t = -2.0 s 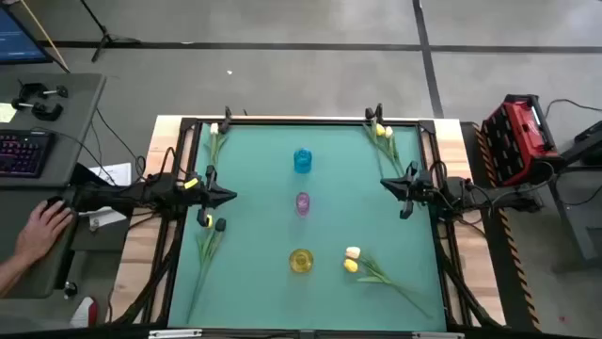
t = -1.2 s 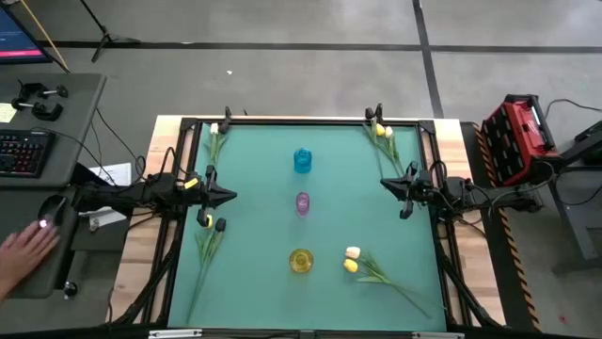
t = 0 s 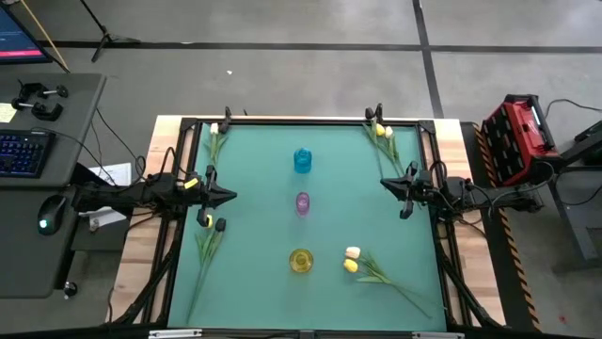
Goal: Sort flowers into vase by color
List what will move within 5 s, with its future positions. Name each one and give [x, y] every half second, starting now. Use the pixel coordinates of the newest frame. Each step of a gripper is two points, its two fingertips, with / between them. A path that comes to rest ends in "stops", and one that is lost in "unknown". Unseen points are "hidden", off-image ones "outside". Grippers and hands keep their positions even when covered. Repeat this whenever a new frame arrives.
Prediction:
robot's right gripper: [380, 181]/[380, 181] [380, 181]/[380, 181] [380, 181]/[380, 181] [380, 181]/[380, 181] [380, 181]/[380, 181] [380, 181]/[380, 181] [380, 181]/[380, 181] [380, 181]/[380, 181] [380, 181]/[380, 181] [383, 177]/[383, 177] [394, 134]/[394, 134]

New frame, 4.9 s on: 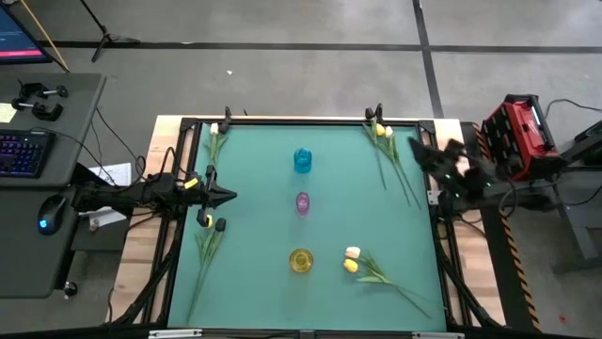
black tulip: [375, 141] [375, 141] [375, 141] [368, 137] [339, 120] [310, 103] [299, 101] [297, 105] [301, 119] [304, 119] [305, 117]
robot's right gripper: [403, 138]/[403, 138] [380, 141]/[386, 139] [367, 143]/[378, 140] [369, 146]/[376, 144] [347, 115]/[347, 115] [300, 106]/[300, 106] [296, 108]/[296, 108] [296, 112]/[296, 112] [297, 123]/[299, 120] [321, 149]/[328, 136] [365, 217]/[369, 205]

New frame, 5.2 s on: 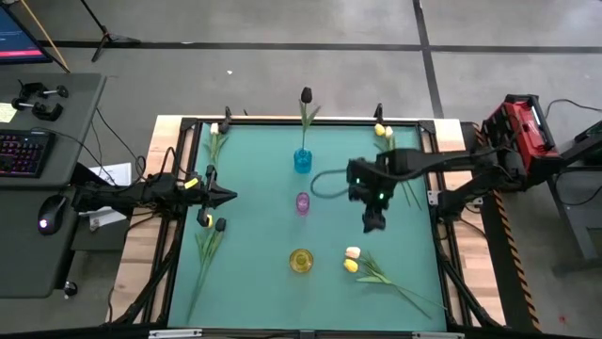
robot's left gripper: [237, 195]/[237, 195] [236, 194]/[236, 194] [221, 146]/[221, 146] [213, 154]/[221, 157] [204, 154]/[214, 155] [205, 157]/[215, 158] [210, 154]/[213, 154] [212, 156]/[215, 156] [209, 161]/[217, 162] [205, 173]/[211, 174] [204, 176]/[210, 177]
robot's right gripper: [365, 233]/[366, 219] [373, 230]/[375, 215] [364, 226]/[366, 212] [357, 211]/[361, 199] [354, 209]/[358, 196] [354, 209]/[358, 196] [353, 209]/[357, 196] [352, 208]/[357, 196] [349, 205]/[354, 192] stops

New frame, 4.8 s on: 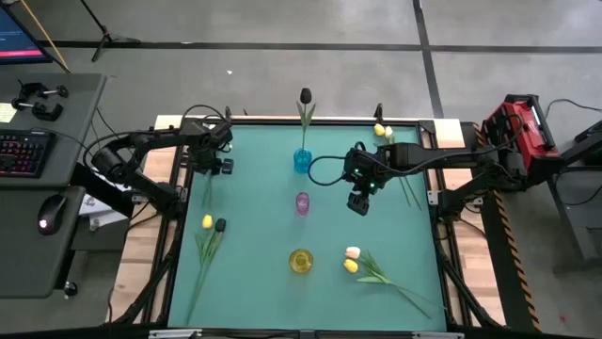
robot's left gripper: [205, 175]/[211, 176] [200, 177]/[206, 178] [203, 184]/[209, 185] [204, 177]/[210, 178] [206, 176]/[212, 177] [212, 172]/[218, 172] [207, 184]/[213, 185] [206, 185]/[213, 186] [207, 182]/[213, 183] [208, 175]/[215, 175] [213, 166]/[219, 166]

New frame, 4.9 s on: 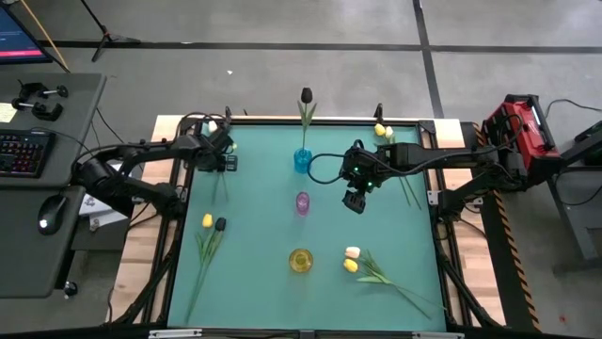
black tulip: [221, 155] [221, 155] [222, 154] [223, 143] [241, 111] [287, 115] [299, 118] [307, 123] [308, 128] [312, 133] [316, 136]
robot's left gripper: [213, 167]/[219, 167] [217, 156]/[223, 156] [222, 157]/[223, 157] [225, 149]/[225, 149] [246, 117]/[246, 117] [292, 115]/[292, 115] [305, 114]/[305, 114] [309, 114]/[309, 114] [312, 122]/[313, 122] [302, 122]/[308, 131] [274, 123]/[280, 135]
robot's right gripper: [344, 201]/[349, 188] [343, 201]/[348, 188] [342, 200]/[348, 188] [339, 199]/[344, 187] [336, 175]/[340, 162] [365, 140]/[372, 129] [366, 146]/[374, 136] [366, 146]/[374, 135] [366, 146]/[374, 135] [366, 146]/[374, 135] [372, 157]/[379, 146]

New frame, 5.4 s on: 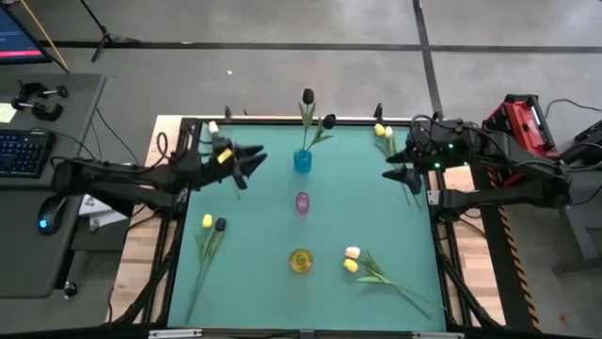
black tulip: [208, 260] [208, 260] [208, 260] [208, 260] [208, 260] [234, 236] [273, 163] [300, 111] [304, 107] [300, 106] [302, 112]
robot's left gripper: [264, 149]/[267, 155] [242, 218]/[246, 224] [207, 265]/[211, 269] [205, 264]/[211, 268] [206, 264]/[212, 267] [227, 252]/[227, 252] [271, 148]/[271, 148] [304, 114]/[304, 114] [304, 115]/[304, 115] [306, 121]/[306, 121] [302, 119]/[302, 119]
robot's right gripper: [383, 175]/[386, 163] [367, 201]/[371, 189] [346, 213]/[352, 202] [346, 214]/[351, 201] [347, 216]/[351, 203] [349, 221]/[352, 208] [356, 204]/[355, 192] [353, 192]/[355, 180] [352, 188]/[356, 177] stops

